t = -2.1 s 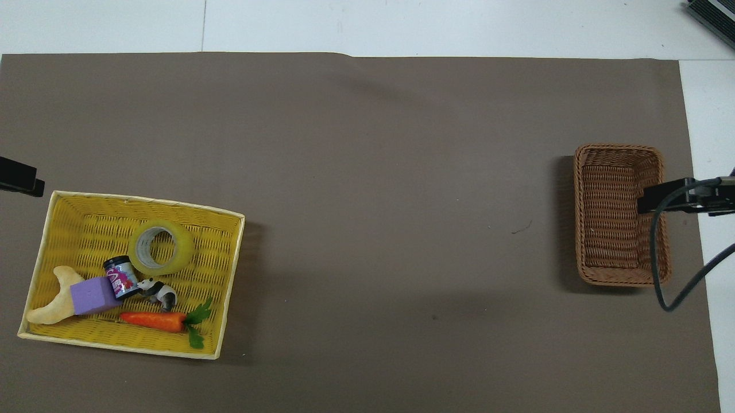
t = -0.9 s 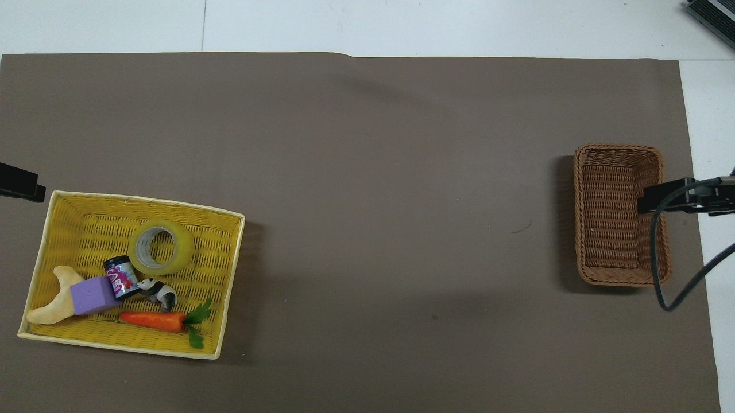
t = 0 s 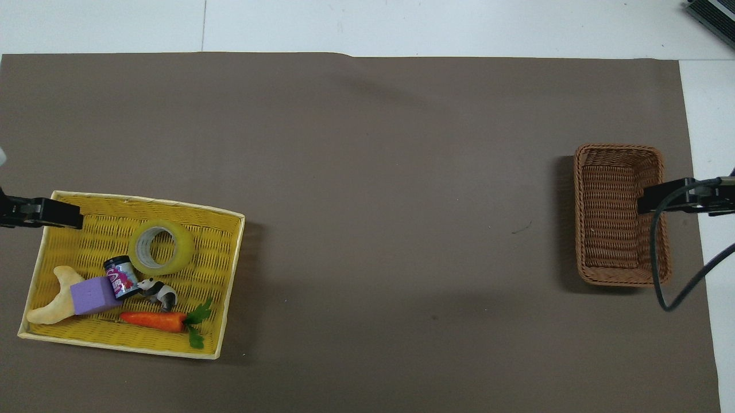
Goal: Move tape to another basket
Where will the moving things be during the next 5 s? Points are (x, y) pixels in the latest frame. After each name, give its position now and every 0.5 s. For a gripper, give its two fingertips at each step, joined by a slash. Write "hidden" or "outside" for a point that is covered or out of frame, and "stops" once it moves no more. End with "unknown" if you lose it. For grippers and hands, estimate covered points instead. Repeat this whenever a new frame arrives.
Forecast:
yellow tape roll: (161, 248) (161, 248) (161, 248) (161, 248) (161, 248) (162, 248) (168, 253) (158, 246) (120, 222) (96, 206) (146, 203)
robot's left gripper: (71, 219)/(7, 218) (109, 235)/(53, 235) (138, 245)/(88, 248) (153, 247)/(107, 250) (165, 251)/(124, 254) (165, 254)/(136, 257) (161, 261)/(151, 262) (145, 249)/(135, 250) (102, 228)/(90, 229) (75, 203)/(62, 203) (142, 201)/(128, 201)
robot's right gripper: (716, 208)/(649, 205) (716, 208)/(649, 205) (716, 208)/(649, 205) (716, 208)/(649, 205) (716, 208)/(649, 205) (716, 208)/(649, 205) (716, 208)/(649, 205) (716, 208)/(649, 205) (716, 208)/(649, 205) (714, 194)/(647, 194) (607, 184)/(555, 184)

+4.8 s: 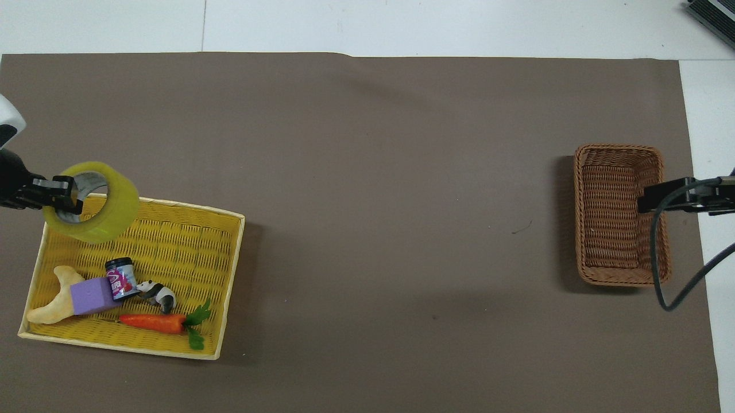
yellow tape roll: (91, 202) (220, 204) (299, 218) (337, 229) (358, 234) (386, 237) (414, 234) (426, 231) (489, 230) (601, 213) (645, 186)
robot's left gripper: (104, 200)/(90, 200) (203, 207)/(189, 206) (282, 219)/(269, 218) (319, 225)/(306, 222) (354, 231)/(341, 228) (375, 227)/(361, 225) (386, 230)/(369, 228) (360, 210)/(302, 214) (258, 199)/(204, 212) (146, 180)/(89, 194) (79, 201)/(14, 207)
robot's right gripper: (669, 181)/(611, 192) (523, 196)/(477, 180) (438, 216)/(402, 191) (414, 217)/(385, 191) (405, 221)/(377, 193) (413, 234)/(387, 214) (414, 237)/(408, 233) (427, 231)/(427, 231) (529, 231)/(529, 231) (640, 225)/(640, 225) (650, 184)/(650, 184)

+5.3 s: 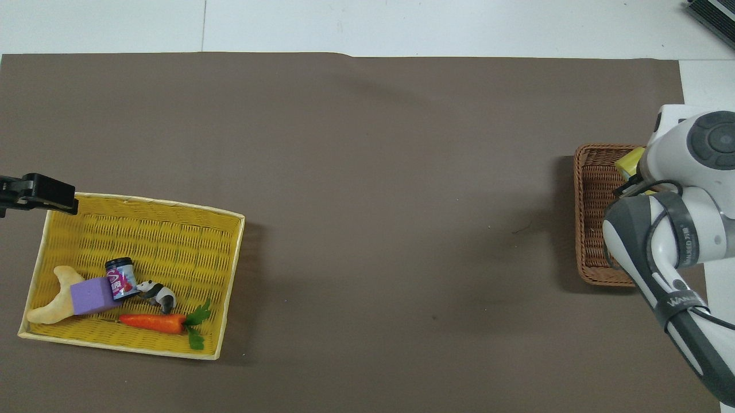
yellow tape roll: (641, 176) (633, 176) (633, 176) (625, 182) (618, 190) (611, 198) (601, 210) stops
robot's right gripper: (648, 177)/(648, 177) (639, 176)/(639, 176) (635, 177)/(635, 177) (626, 188)/(626, 188) (632, 181)/(610, 205) (623, 193)/(587, 215) (607, 202)/(570, 208) (648, 178)/(602, 181) (622, 198)/(568, 193) (702, 213)/(633, 205) (714, 227)/(645, 225)

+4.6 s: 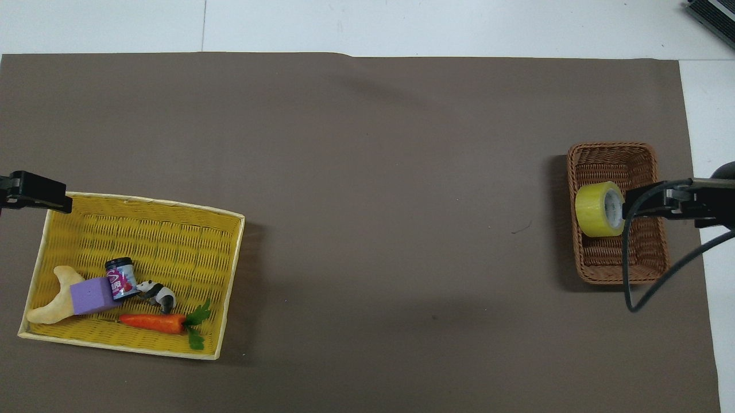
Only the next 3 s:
robot's right gripper: (702, 219)/(633, 211) (720, 228)/(651, 225) (721, 228)/(652, 226) stops

